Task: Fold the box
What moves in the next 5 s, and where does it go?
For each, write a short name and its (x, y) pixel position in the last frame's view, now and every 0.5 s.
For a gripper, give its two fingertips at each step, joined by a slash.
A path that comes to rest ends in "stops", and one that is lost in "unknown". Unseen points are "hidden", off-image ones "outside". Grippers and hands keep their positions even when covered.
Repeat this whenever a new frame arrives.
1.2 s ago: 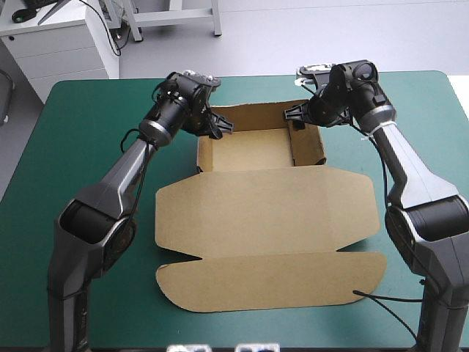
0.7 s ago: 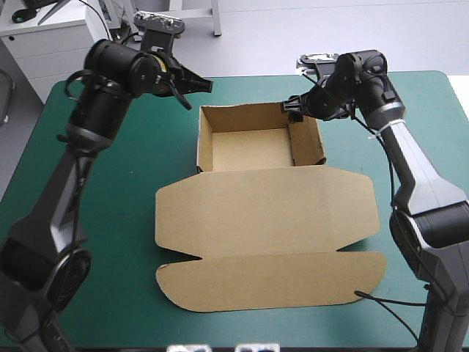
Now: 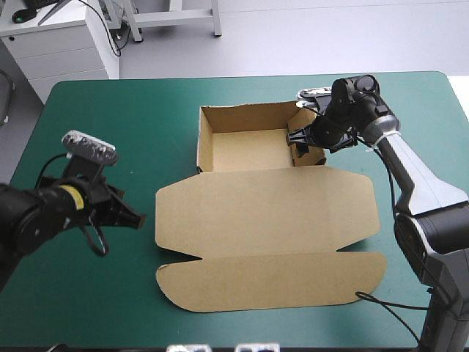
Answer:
brown cardboard box: (267, 213) (265, 213) (275, 186) (335, 151) (389, 155) (386, 162) stops
left gripper: (122, 193)/(144, 219) (114, 237)/(130, 278) (108, 262)/(122, 312) stops
right gripper: (287, 140)/(300, 155) (286, 143)/(306, 157) (299, 122)/(322, 134) (371, 94)/(396, 108) (439, 87)/(461, 103) (440, 65)/(458, 81) (401, 89)/(420, 90) (361, 156)/(385, 137) (366, 218)/(392, 187) (371, 276)/(399, 234) (370, 287)/(397, 249)

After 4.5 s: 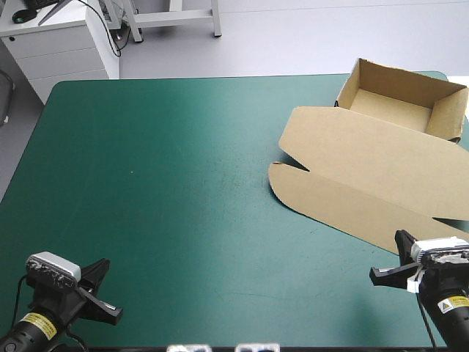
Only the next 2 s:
right gripper: (371, 275)/(399, 233) (370, 286)/(398, 248) (369, 294)/(395, 257) (367, 297)/(392, 258) (366, 300)/(388, 259)

